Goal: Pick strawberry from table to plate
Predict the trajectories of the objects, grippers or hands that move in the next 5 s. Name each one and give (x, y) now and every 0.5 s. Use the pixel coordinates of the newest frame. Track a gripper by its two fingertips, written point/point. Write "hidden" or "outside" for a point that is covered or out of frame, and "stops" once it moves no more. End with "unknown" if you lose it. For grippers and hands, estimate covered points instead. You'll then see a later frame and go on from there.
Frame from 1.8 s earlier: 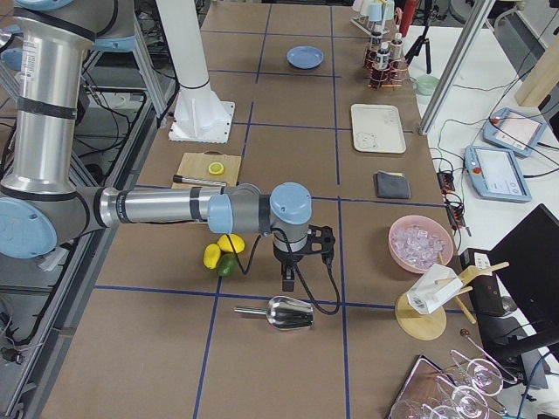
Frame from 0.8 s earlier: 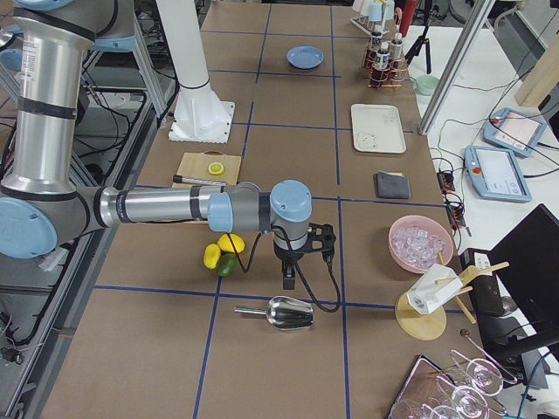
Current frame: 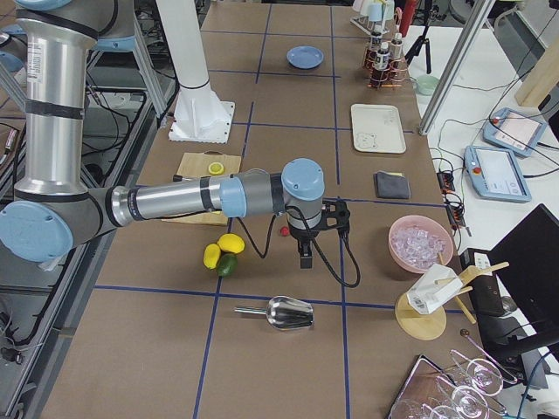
blue plate: (305, 57) (305, 57) (305, 57) (305, 57) (305, 57) (305, 58) (310, 63) (315, 68) (308, 89) (298, 115) (295, 118)
robot's left gripper: outside (327, 5)/(319, 12) (316, 31)/(314, 35) (309, 41)/(308, 44) (307, 46)/(306, 49) (306, 50)/(305, 51) (305, 51)/(305, 52) (313, 58)/(313, 58) (313, 87)/(313, 87) (298, 105)/(298, 106) (293, 111)/(292, 111)

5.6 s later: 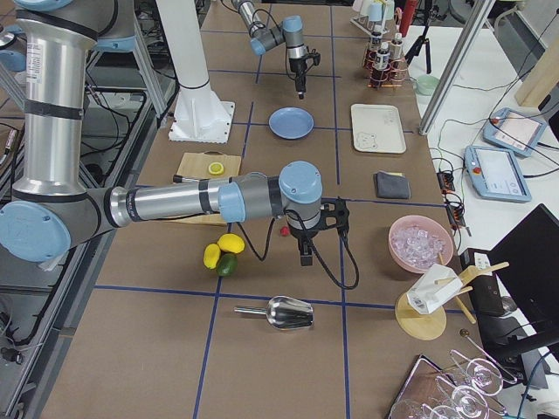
robot's left gripper: (303, 94)/(301, 100) (331, 46)/(328, 56) outside/(337, 10) outside outside outside stops
robot's right gripper: (305, 230)/(307, 259) (310, 218)/(317, 247) (307, 203)/(315, 231) (302, 190)/(307, 215) (293, 208)/(297, 229) (287, 214)/(290, 234) (283, 219)/(286, 236) (284, 222)/(286, 237) (285, 222)/(287, 237) (285, 225)/(288, 239) (287, 225)/(288, 232)

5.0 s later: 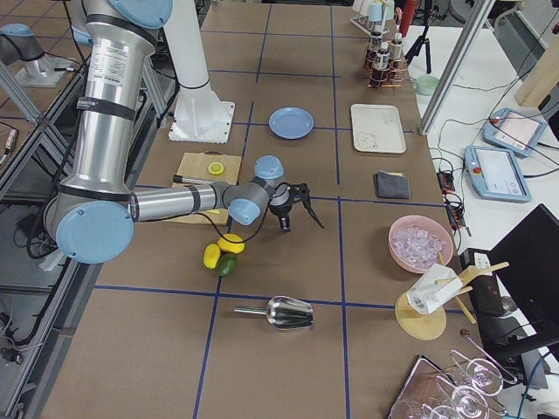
robot's right gripper: (287, 223)/(288, 230) (295, 193)/(296, 200) (308, 140)/(307, 146) (307, 117)/(306, 121) (301, 124)/(300, 128) (298, 124)/(297, 128) (294, 121)/(293, 125) (290, 123)/(289, 127) (290, 122)/(288, 128) (303, 111)/(301, 124) (338, 133)/(340, 148)

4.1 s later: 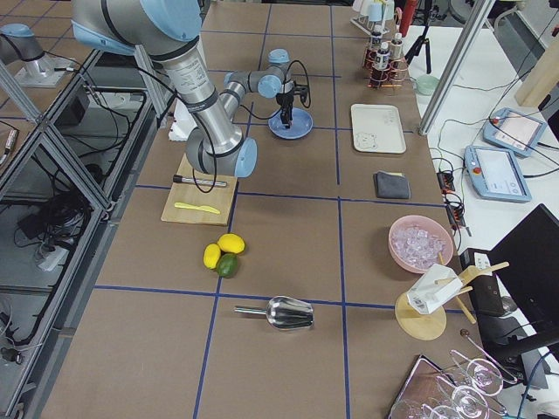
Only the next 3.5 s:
robot's right gripper: (290, 121)/(288, 128) (307, 111)/(304, 124) (341, 140)/(345, 155) (346, 210)/(354, 231) (312, 268)/(312, 295) (304, 271)/(303, 299) stops

